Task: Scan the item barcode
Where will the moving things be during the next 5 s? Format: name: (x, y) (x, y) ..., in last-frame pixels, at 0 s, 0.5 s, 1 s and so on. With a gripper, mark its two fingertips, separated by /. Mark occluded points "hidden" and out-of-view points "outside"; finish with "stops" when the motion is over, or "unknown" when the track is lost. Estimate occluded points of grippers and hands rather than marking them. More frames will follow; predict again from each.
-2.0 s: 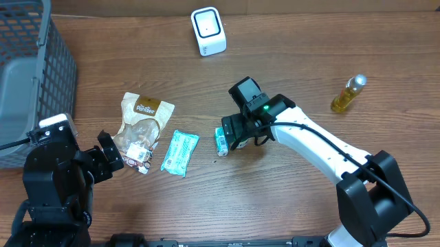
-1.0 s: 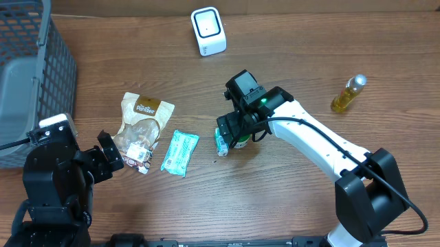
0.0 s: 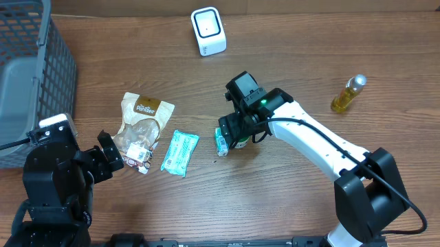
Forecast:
white jar with green lid: (241, 136) (242, 135) (248, 134) (255, 134) stops
robot's right gripper: (225, 134)/(250, 124) (230, 135)/(249, 128) (235, 131)/(254, 126) (248, 130)/(270, 128) (243, 128)/(275, 128) (247, 131)/(272, 133) (248, 132)/(271, 133) (247, 135)/(268, 131) (241, 138)/(271, 131) (235, 123)/(268, 116) (233, 119)/(268, 119)

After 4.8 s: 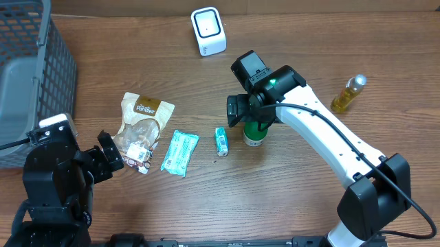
robot's right gripper: (234, 117)/(268, 116) (234, 119)/(269, 123) (240, 124)/(272, 132) (240, 128)/(270, 137) (244, 128)/(274, 136) (242, 127)/(272, 136) (242, 127)/(272, 136) (243, 127)/(273, 136) (245, 127)/(273, 135) (249, 128)/(269, 133) (251, 130)/(276, 136)

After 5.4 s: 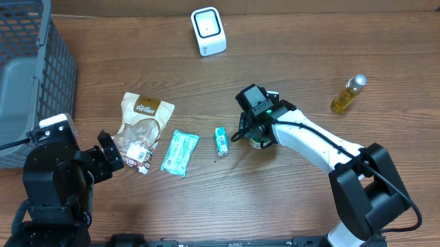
white jar with green lid: (260, 136) (260, 136) (260, 133) (257, 134) (250, 152) (243, 159) (237, 160) (233, 160) (235, 158) (238, 156) (243, 145)
robot's right gripper: (248, 128)/(275, 130) (249, 133)/(273, 134) (253, 136)/(273, 136) (247, 120)/(267, 122) (239, 148)/(259, 154) (231, 155)/(250, 164) (224, 155)/(242, 167) (220, 154)/(237, 168) (219, 154)/(236, 168) (222, 154)/(239, 166) (235, 143)/(255, 150)

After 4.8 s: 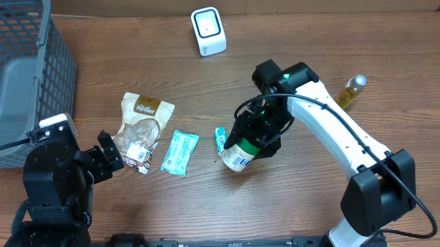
white jar with green lid: (241, 154) (248, 131) (246, 105) (237, 56) (219, 43) hidden (209, 10) (211, 12) (214, 8) (216, 10) (215, 15)
robot's right gripper: (230, 149)/(249, 157) (240, 126)/(260, 130) (237, 99)/(256, 98) (229, 51)/(251, 48) (212, 41)/(230, 38) (205, 24)/(223, 20) (202, 9)/(220, 5) (204, 13)/(221, 10) (211, 13)/(228, 10) (209, 9)/(225, 5) (208, 17)/(223, 14)

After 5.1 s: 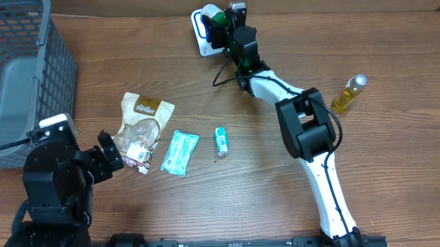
white jar with green lid: (214, 16) (219, 11) (241, 26) (281, 76) (298, 105) (304, 116) (307, 122) (309, 125) (316, 129) (327, 134) (329, 132)
robot's right gripper: (208, 18)/(223, 15) (208, 14)/(222, 11) (231, 8)/(244, 9) (274, 76)/(291, 80) (292, 99)/(312, 102) (295, 121)/(319, 125) (299, 106)/(328, 111) (294, 107)/(294, 107) (308, 126)/(308, 126) (280, 128)/(281, 128) (207, 141)/(215, 138)

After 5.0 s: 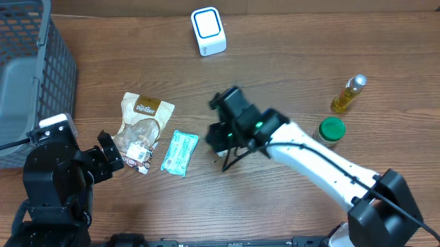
small teal tissue pack: (221, 141) hidden hidden hidden hidden (221, 141) (221, 141) (221, 142) (216, 144) (209, 146) (208, 146)
robot's right gripper: (207, 141)/(215, 138) (195, 153)/(198, 151) (205, 149)/(210, 146) (209, 146)/(215, 143) (210, 134)/(213, 133) (240, 125)/(240, 125) (232, 132)/(232, 132) (232, 135)/(233, 135) (225, 142)/(225, 142) (219, 143)/(227, 143) (217, 141)/(227, 141)

